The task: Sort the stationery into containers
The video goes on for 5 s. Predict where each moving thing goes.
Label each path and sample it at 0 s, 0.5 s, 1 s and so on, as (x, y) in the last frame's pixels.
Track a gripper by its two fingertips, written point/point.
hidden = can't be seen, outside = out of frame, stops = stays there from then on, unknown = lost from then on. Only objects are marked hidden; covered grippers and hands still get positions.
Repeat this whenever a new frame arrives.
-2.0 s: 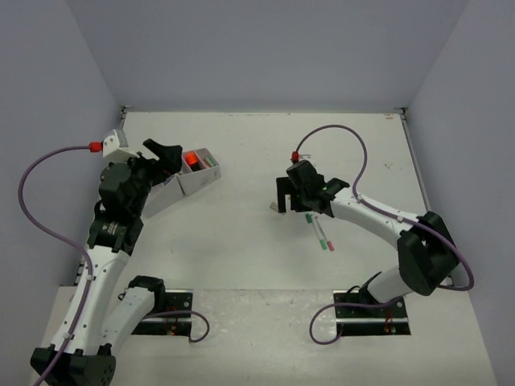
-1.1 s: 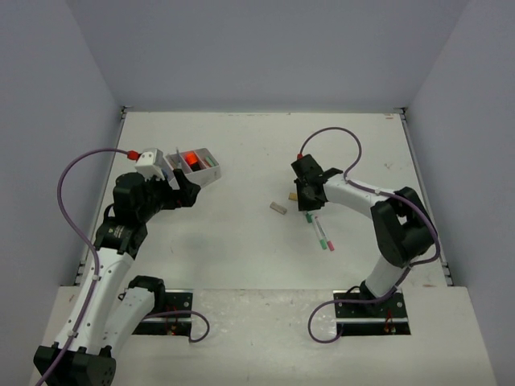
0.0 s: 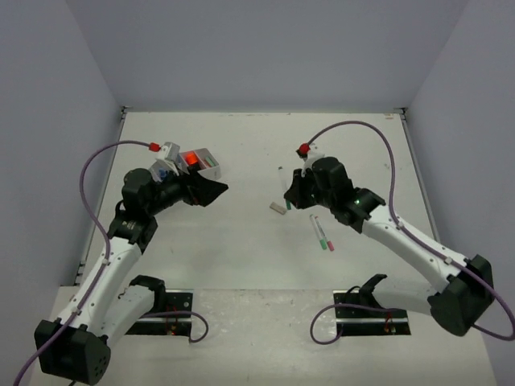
dark green capped marker: (285, 188) (264, 202) (218, 178) hidden hidden (150, 189) (150, 189) (150, 189) hidden (150, 189) (150, 189)
light green capped marker: (319, 232) (319, 232) (319, 232) (319, 232) (319, 232) (319, 232) (319, 232) (315, 233) (294, 232) (262, 232) (256, 229)
robot's left gripper: (210, 181)/(226, 185) (250, 185)/(254, 195) (252, 175)/(253, 176) (107, 155)/(109, 153) (125, 170)/(127, 168) (125, 172)/(139, 154) (138, 154)/(159, 142) (152, 163)/(175, 158) (167, 167)/(189, 164) (241, 187)/(249, 196) (256, 208)/(257, 212)
robot's right gripper: (286, 195)/(287, 195) (259, 216)/(259, 215) (255, 220)/(268, 199) (274, 212)/(296, 196) (274, 214)/(296, 199) (287, 201)/(312, 198) (310, 221)/(320, 221) (311, 232)/(318, 232) (303, 233)/(304, 233) (253, 228)/(253, 228) (255, 228)/(255, 228)

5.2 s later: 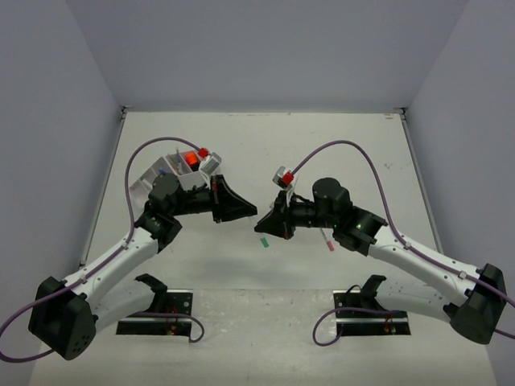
light green capped marker: (257, 228) (188, 159) hidden hidden (150, 187) (150, 187) (150, 187) (150, 187) (150, 187) hidden hidden
pink capped marker: (324, 233) (324, 233) (324, 233) (324, 233) (324, 233) (322, 235) (288, 213) (280, 220) (279, 222) (181, 173) hidden
robot's left gripper: (256, 209)/(257, 210) (180, 147)/(181, 146) (118, 157)/(119, 155) (134, 183)/(146, 171) (139, 177)/(160, 159) (140, 157)/(165, 144) (239, 178)/(254, 185) (284, 205)/(286, 217) (290, 208)/(290, 209) (169, 137)/(170, 136) (126, 161)/(127, 160)
robot's right gripper: (256, 226)/(256, 226) (287, 205)/(313, 197) (301, 207)/(329, 204) (310, 206)/(332, 205) (319, 227)/(330, 226) (321, 239)/(323, 239) (284, 210)/(285, 209) (278, 229)/(278, 227) (278, 229)/(278, 227) (287, 206)/(309, 195) (286, 214)/(307, 206)

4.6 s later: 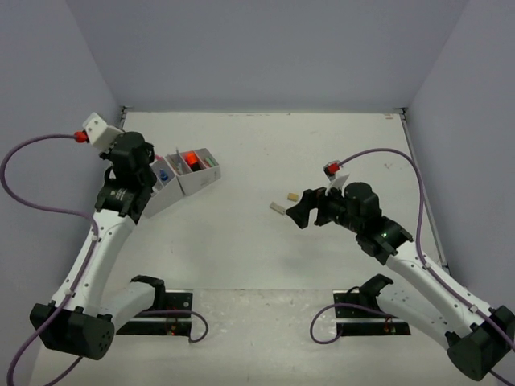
pink capped marker: (146, 155) hidden hidden (150, 187) hidden hidden hidden (150, 187) (150, 187) (150, 187) hidden
long grey eraser: (278, 208) (278, 208) (278, 208) (278, 208) (278, 208) (277, 209) (262, 221) (251, 224) (256, 218) (248, 200) (184, 166)
robot's left gripper: (129, 138)/(131, 137) (128, 163)/(129, 162) (129, 179)/(138, 167) (127, 161)/(149, 141) (148, 165)/(174, 156) (152, 171)/(178, 163) (212, 187)/(228, 187) (254, 199)/(257, 209) (259, 206)/(260, 211) (256, 187)/(257, 187) (105, 177)/(107, 174)
robot's right gripper: (287, 210)/(309, 202) (285, 214)/(306, 205) (282, 214)/(302, 206) (284, 208)/(299, 204) (278, 209)/(291, 203) (277, 212)/(281, 210) (260, 224)/(263, 222) (252, 228)/(252, 225) (257, 221)/(257, 219) (264, 221)/(265, 208) (271, 204)/(286, 200)

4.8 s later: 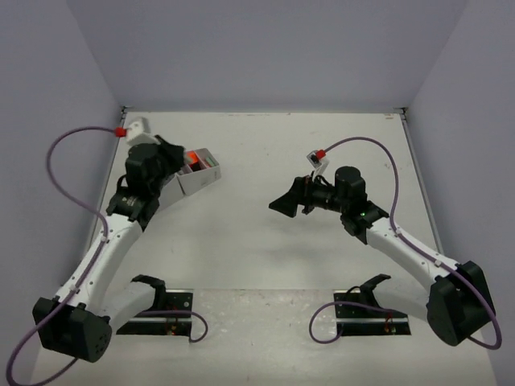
long grey eraser: (184, 166) hidden hidden hidden (139, 199) hidden hidden hidden hidden hidden hidden
robot's left gripper: (181, 149)/(183, 148) (109, 187)/(110, 185) (116, 190)/(117, 188) (121, 187)/(123, 184) (116, 186)/(125, 170) (154, 170)/(176, 157) (164, 181)/(187, 175) (165, 182)/(189, 176) (168, 183)/(191, 177) (195, 186)/(213, 184) (232, 198)/(240, 199)
robot's right gripper: (270, 205)/(283, 198) (271, 205)/(286, 201) (271, 207)/(285, 203) (270, 208)/(284, 205) (271, 200)/(290, 199) (285, 199)/(309, 195) (285, 197)/(304, 195) (288, 199)/(298, 200) (289, 199)/(296, 200) (259, 200)/(266, 196) (236, 209)/(242, 203)

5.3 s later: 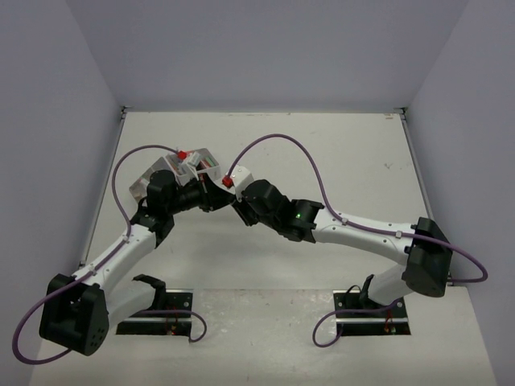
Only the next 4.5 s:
small tan eraser: hidden hidden (191, 166) hidden hidden (142, 199) hidden hidden hidden hidden
robot's left gripper: (236, 198)/(237, 198) (237, 197)/(239, 197) (153, 158)/(155, 156) (124, 180)/(125, 177) (134, 194)/(136, 191) (128, 191)/(137, 178) (130, 160)/(161, 150) (115, 187)/(151, 185) (110, 192)/(146, 188) (117, 189)/(151, 183)
robot's right gripper: (237, 208)/(243, 202) (235, 206)/(243, 198) (258, 203)/(284, 191) (262, 211)/(288, 200) (260, 213)/(285, 202) (260, 213)/(285, 202) (317, 183)/(349, 183) (361, 192)/(393, 195) (360, 193)/(393, 198) (363, 193)/(395, 200)

